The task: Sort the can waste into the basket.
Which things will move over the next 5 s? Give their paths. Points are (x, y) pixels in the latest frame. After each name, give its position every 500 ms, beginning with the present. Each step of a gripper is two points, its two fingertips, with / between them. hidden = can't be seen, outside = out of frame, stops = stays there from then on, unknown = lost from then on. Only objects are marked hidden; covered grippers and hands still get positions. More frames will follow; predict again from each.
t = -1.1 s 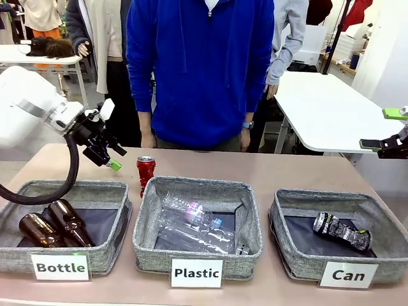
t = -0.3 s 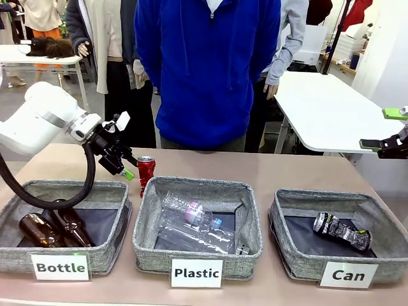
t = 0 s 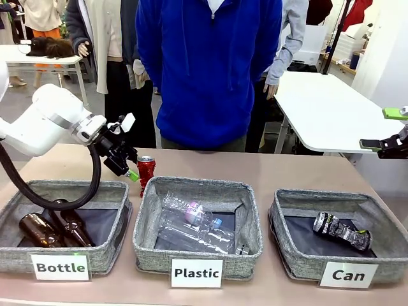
crushed red can: (147, 177) (147, 177) (147, 177) (147, 175) (148, 171) (144, 158) (97, 126) (73, 144) (154, 155) (260, 160) (314, 176)
robot's left gripper: (137, 179)/(144, 167) (140, 182)/(148, 170) (147, 183)/(155, 172) (154, 181)/(156, 178) (154, 180)/(157, 177) (150, 166)/(152, 162) (101, 124)/(105, 120) (78, 157)/(85, 150) (83, 153)/(90, 146) (254, 160)/(257, 152) (333, 187)/(332, 180)
robot's right gripper: (361, 143)/(382, 113) (361, 143)/(382, 113) (361, 143)/(382, 113) (361, 143)/(382, 113) (361, 143)/(382, 113) (361, 143)/(382, 113) (361, 143)/(383, 113) (361, 143)/(383, 113) (361, 143)/(383, 113) (390, 144)/outside outside

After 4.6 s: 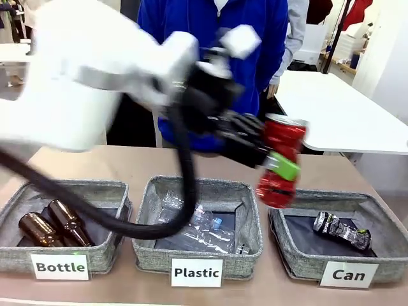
crushed red can: (281, 161) (322, 180) (350, 196) (335, 201) (345, 200) (348, 231) (350, 243) stops
crushed black can: (342, 231) (342, 231) (342, 231) (342, 231) (342, 231) (342, 228) (341, 225) stops
robot's left gripper: (292, 170)/(294, 162) (341, 190)/(340, 184) (355, 206)/(353, 199) (341, 212)/(341, 208) (347, 208)/(347, 190) (344, 205)/(344, 187) (326, 179)/(323, 162) (267, 109)/(259, 101) (179, 92)/(170, 93) (64, 144)/(73, 150) (47, 146)/(61, 152)
robot's right gripper: outside outside outside outside outside outside outside (403, 153)/outside (327, 157)/(323, 125) (296, 152)/(298, 113) (302, 151)/(306, 113)

